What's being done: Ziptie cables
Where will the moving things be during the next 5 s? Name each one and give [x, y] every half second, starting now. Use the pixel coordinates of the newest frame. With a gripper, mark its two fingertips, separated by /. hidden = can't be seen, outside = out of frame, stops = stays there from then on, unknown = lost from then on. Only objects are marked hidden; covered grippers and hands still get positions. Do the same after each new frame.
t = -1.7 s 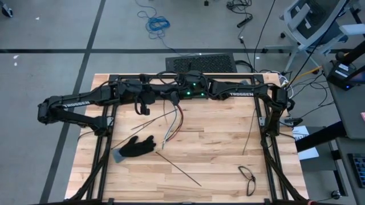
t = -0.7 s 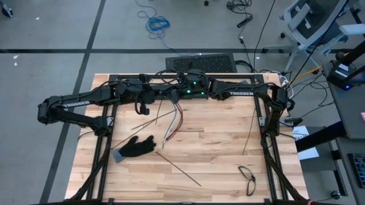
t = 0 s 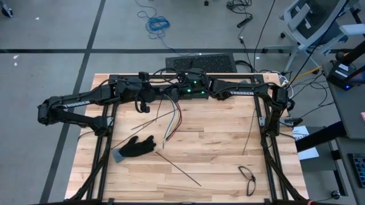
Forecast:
multicolored wire bundle: [173, 114] [172, 114] [171, 113] [168, 110] [162, 100] [165, 97] [168, 100] [170, 104] [172, 105] [174, 108] [175, 113]
black zip tie: [160, 105] [159, 105] [157, 105] [156, 100] [155, 89] [155, 88] [153, 99] [158, 105] [161, 106] [164, 108] [165, 116]
robot's left gripper: [158, 87]/[158, 89] [157, 85]/[157, 87] [154, 83]/[154, 85] [152, 82]/[152, 84] [149, 77]/[150, 79] [149, 77]/[150, 78] [151, 83]/[151, 85] [157, 89]/[157, 91] [160, 87]/[161, 89] [162, 89]/[162, 91] [167, 99]/[166, 101]
robot's right gripper: [162, 93]/[163, 92] [162, 95]/[162, 94] [161, 96]/[162, 96] [162, 100]/[163, 99] [160, 99]/[162, 97] [164, 104]/[168, 101] [165, 101]/[169, 95] [168, 91]/[173, 85] [165, 92]/[170, 86] [167, 92]/[170, 89] [169, 102]/[171, 99]

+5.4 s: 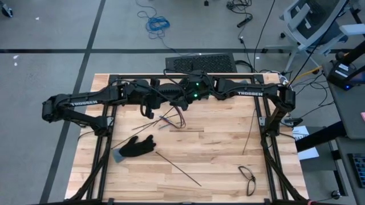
black zip tie: [164, 116] [165, 118] [167, 120] [167, 123] [166, 123] [164, 122] [160, 120] [157, 118] [156, 115] [156, 111] [162, 112]
black zip tie: [133, 134] [133, 135] [133, 135] [133, 135] [133, 135] [133, 136] [133, 136] [133, 136] [133, 136] [134, 136] [141, 134]
robot's left gripper: [167, 97]/[167, 99] [169, 103]/[169, 105] [172, 101]/[172, 103] [173, 102]/[172, 103] [172, 103]/[172, 105] [171, 101]/[170, 103] [168, 94]/[168, 96] [167, 91]/[167, 93] [167, 90]/[167, 92] [161, 87]/[161, 88] [152, 87]/[152, 88]
robot's right gripper: [170, 104]/[172, 102] [171, 106]/[172, 105] [172, 112]/[174, 110] [172, 111]/[173, 110] [173, 111]/[174, 111] [174, 112]/[175, 111] [175, 113]/[175, 112] [174, 113]/[175, 112] [169, 108]/[171, 106] [168, 97]/[171, 93] [193, 85]/[198, 81]

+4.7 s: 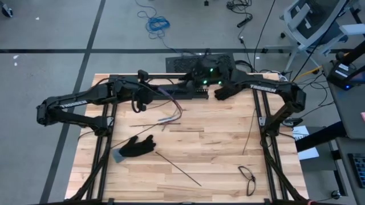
multicolored wire bundle: [173, 105] [182, 112] [201, 115] [236, 108] [219, 111] [207, 121] [202, 119] stops
black zip tie: [155, 107] [167, 115] [189, 119] [221, 114] [198, 121] [193, 139] [191, 134] stops
black zip tie: [155, 125] [149, 125] [144, 126] stops
black zip tie: [134, 136] [145, 133] [154, 132] [156, 135] stops
robot's left gripper: [158, 86]/[157, 87] [157, 89]/[157, 90] [186, 103]/[186, 105] [225, 81]/[225, 83] [183, 111]/[182, 112] [167, 115]/[167, 117] [165, 109]/[164, 117] [150, 91]/[150, 100] [149, 93]/[148, 101] [150, 95]/[149, 103] [151, 101]/[151, 101]
robot's right gripper: [175, 85]/[178, 81] [204, 93]/[209, 88] [242, 66]/[250, 63] [247, 71]/[255, 69] [236, 70]/[244, 66] [234, 69]/[242, 66] [233, 71]/[241, 67] [233, 70]/[240, 66] [233, 70]/[240, 67] stops

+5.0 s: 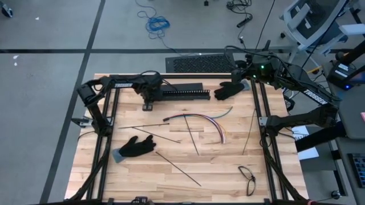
multicolored wire bundle: [202, 119] [202, 119] [202, 119] [202, 119] [202, 119] [202, 119] [202, 119] [202, 119] [204, 112] [205, 107] [205, 107]
black zip tie: [191, 134] [191, 134] [191, 134] [191, 134] [191, 134] [191, 134] [191, 134] [196, 129] [199, 120] [199, 116] [197, 118]
black zip tie: [144, 126] [144, 126] [144, 126] [144, 126] [144, 126] [144, 126] [144, 126] [147, 119] [152, 110] [155, 105] [155, 105]
black zip tie: [156, 135] [156, 135] [156, 135] [156, 135] [156, 135] [156, 135] [159, 131] [169, 120] [172, 113] [173, 109] [173, 109]
black zip tie: [179, 169] [179, 169] [179, 169] [179, 169] [179, 169] [179, 169] [181, 165] [188, 140] [190, 128] [191, 126] [192, 130]
black glove with gray cuff: [134, 149] [134, 149] [134, 149] [134, 149] [134, 149] [134, 149] [141, 145] [153, 130] [156, 120] [156, 114] [156, 114]
black slotted cable duct: [178, 95] [185, 96] [185, 113] [165, 142] [156, 161] [151, 174] [161, 166] [175, 143] [179, 131] [180, 132] [179, 144]
robot's left gripper: [151, 101]/[151, 101] [155, 100]/[155, 100] [150, 117]/[150, 117] [132, 143]/[132, 143] [112, 164]/[112, 164] [117, 167]/[117, 167] [128, 164]/[128, 164] [147, 146]/[147, 146] [153, 129]/[153, 129] [150, 140]/[150, 140] [150, 151]/[150, 151]
robot's right gripper: [230, 68]/[237, 65] [233, 67]/[240, 64] [244, 66]/[252, 63] [244, 67]/[252, 64] [244, 67]/[252, 63] [244, 66]/[252, 62] stops

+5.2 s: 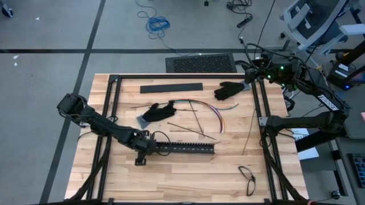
robot's left gripper: [148, 152]/[148, 152] [148, 152]/[148, 154] [151, 152]/[150, 158] [144, 147]/[140, 156] [161, 108]/[158, 119] [165, 93]/[163, 102] [174, 90]/[174, 99] [173, 95]/[173, 101] [172, 96]/[172, 102] [172, 102]/[172, 103] [171, 98]/[171, 100]
robot's right gripper: [242, 65]/[249, 62] [242, 65]/[249, 62] [242, 65]/[249, 62] [242, 65]/[249, 62] [240, 70]/[247, 67] [239, 69]/[246, 66] [237, 69]/[244, 66] [237, 69]/[244, 66] [237, 69]/[244, 65] [237, 69]/[244, 65] [242, 77]/[249, 73]

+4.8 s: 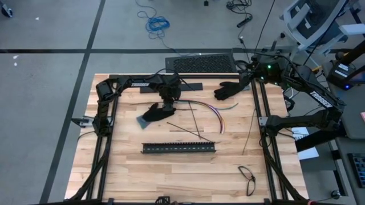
black zip tie: [194, 120] [193, 120] [193, 120] [191, 120] [190, 120] [189, 120] [188, 120] [187, 119] [185, 119] [185, 118] [184, 116]
black zip tie: [190, 132] [190, 132] [190, 132] [187, 133] [186, 133] [184, 133] [183, 133] [182, 133] stops
robot's left gripper: [171, 101]/[171, 102] [171, 98]/[171, 99] [170, 98]/[170, 100] [169, 98]/[169, 99] [169, 97]/[169, 98] [168, 96]/[168, 98] [167, 95]/[167, 96] [166, 94]/[166, 96] [166, 94]/[165, 95] [165, 93]/[165, 95] [166, 89]/[166, 91]
robot's right gripper: [238, 70]/[245, 67] [242, 77]/[249, 73] [242, 96]/[249, 92] [218, 106]/[225, 101] [210, 112]/[216, 104] [210, 113]/[216, 105] [213, 117]/[218, 110] [216, 117]/[219, 113] [218, 121]/[221, 116] stops

